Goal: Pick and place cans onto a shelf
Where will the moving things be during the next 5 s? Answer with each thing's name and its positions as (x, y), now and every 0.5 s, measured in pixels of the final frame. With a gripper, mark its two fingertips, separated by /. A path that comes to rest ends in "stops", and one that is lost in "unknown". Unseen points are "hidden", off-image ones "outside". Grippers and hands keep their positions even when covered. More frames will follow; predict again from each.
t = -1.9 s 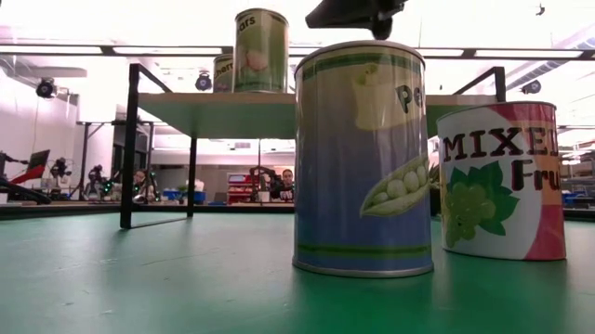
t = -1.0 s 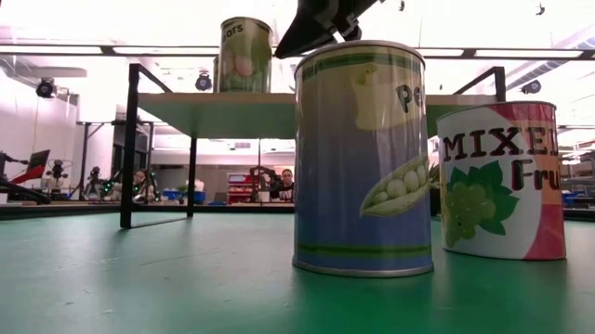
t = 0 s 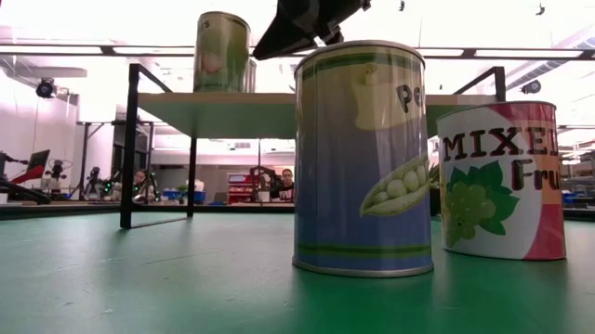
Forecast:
robot's left gripper: outside (166, 27)/(166, 27) (190, 50)/(190, 50) (197, 55)/(197, 55) (201, 53)/(201, 53) (201, 54)/(201, 54) (201, 41)/(201, 41) (199, 47)/(199, 47) (198, 49)/(198, 49) (203, 57)/(203, 57) (206, 56)/(206, 56)
robot's right gripper: (254, 55)/(254, 55) (253, 49)/(253, 49) (253, 49)/(253, 49) (253, 48)/(253, 49) (243, 39)/(243, 39) (245, 42)/(245, 42) (256, 56)/(256, 56) (258, 59)/(258, 59) (264, 74)/(264, 74) (258, 61)/(258, 61) (259, 62)/(259, 62)

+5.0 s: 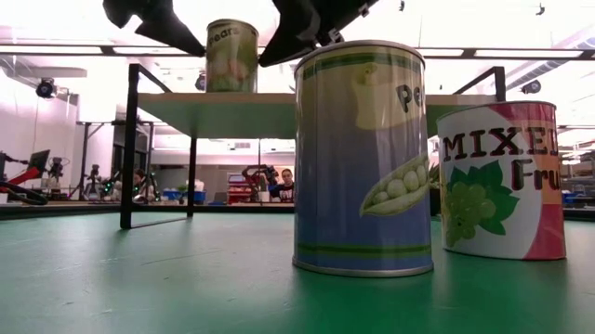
green pears can: (232, 57) (226, 55) (223, 55) (218, 56) stops
robot's left gripper: (206, 56)/(206, 56) (191, 69)/(191, 69) (175, 36)/(175, 36) (171, 12)/(171, 12) (172, 10)/(172, 10) (174, 5)/(174, 5) (174, 5)/(174, 5) (173, 5)/(173, 5) (173, 5)/(173, 5) outside outside
robot's right gripper: (259, 62)/(259, 62) (255, 65)/(255, 65) (252, 65)/(252, 65) (246, 63)/(246, 63) (244, 59)/(244, 59) (258, 71)/(258, 71) (257, 88)/(257, 88) (251, 79)/(251, 79) outside outside outside/(502, 9)

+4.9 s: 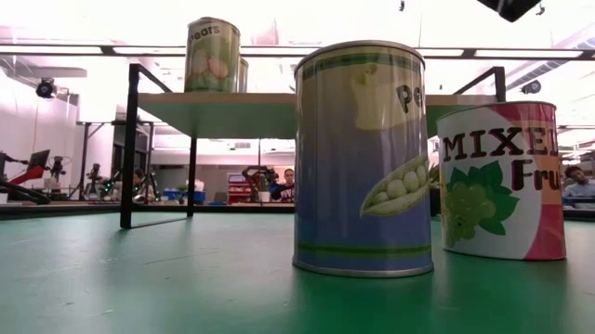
mixed fruit can: (502, 181) (502, 181) (502, 181) (489, 181) (486, 181) (447, 91) (375, 19) (329, 51) (326, 63) (342, 64) (344, 63)
robot's right gripper: (503, 4)/(499, 8) (536, 16)/(482, 62) (564, 75)/(490, 114) (533, 152)/(479, 164) (495, 132)/(457, 147) (498, 40)/(457, 77) outside/(359, 9) (321, 33)/(328, 50) (323, 49)/(329, 62) (341, 47)/(345, 61) (340, 48)/(346, 64)

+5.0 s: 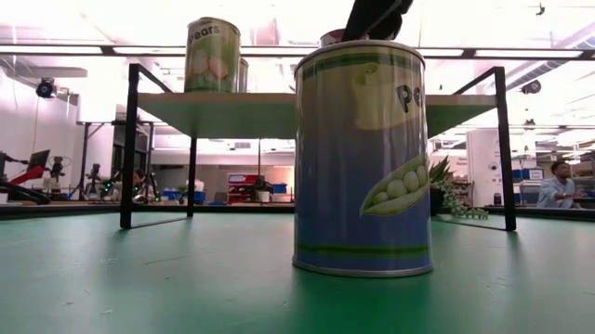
small brown can: hidden hidden hidden hidden hidden hidden hidden hidden (493, 5) (442, 23) (404, 36)
robot's right gripper: (340, 48)/(346, 64) (335, 16)/(341, 40) outside outside outside outside outside outside outside/(550, 18) outside/(428, 16) (390, 51)/(407, 58)

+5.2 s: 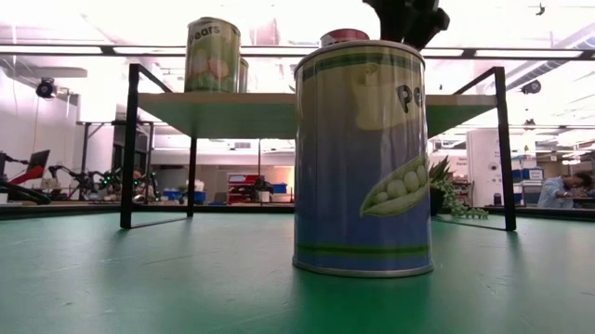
robot's right gripper: (383, 64)/(400, 70) (377, 99)/(392, 100) (375, 102)/(392, 102) (371, 86)/(390, 91) (353, 12)/(368, 29) outside outside outside outside outside outside

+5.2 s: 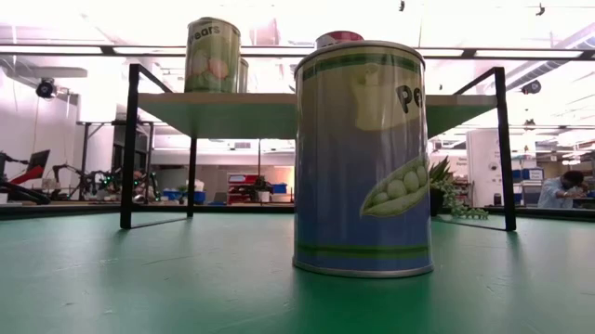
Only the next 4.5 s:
small pink can: hidden hidden hidden (439, 3) (430, 33) (421, 53) (413, 68) stops
robot's right gripper: outside outside outside outside (419, 19)/(435, 44) (406, 55)/(422, 71) (403, 60)/(421, 76) (387, 20)/(405, 45) (398, 52)/(400, 54) (395, 59)/(396, 60)

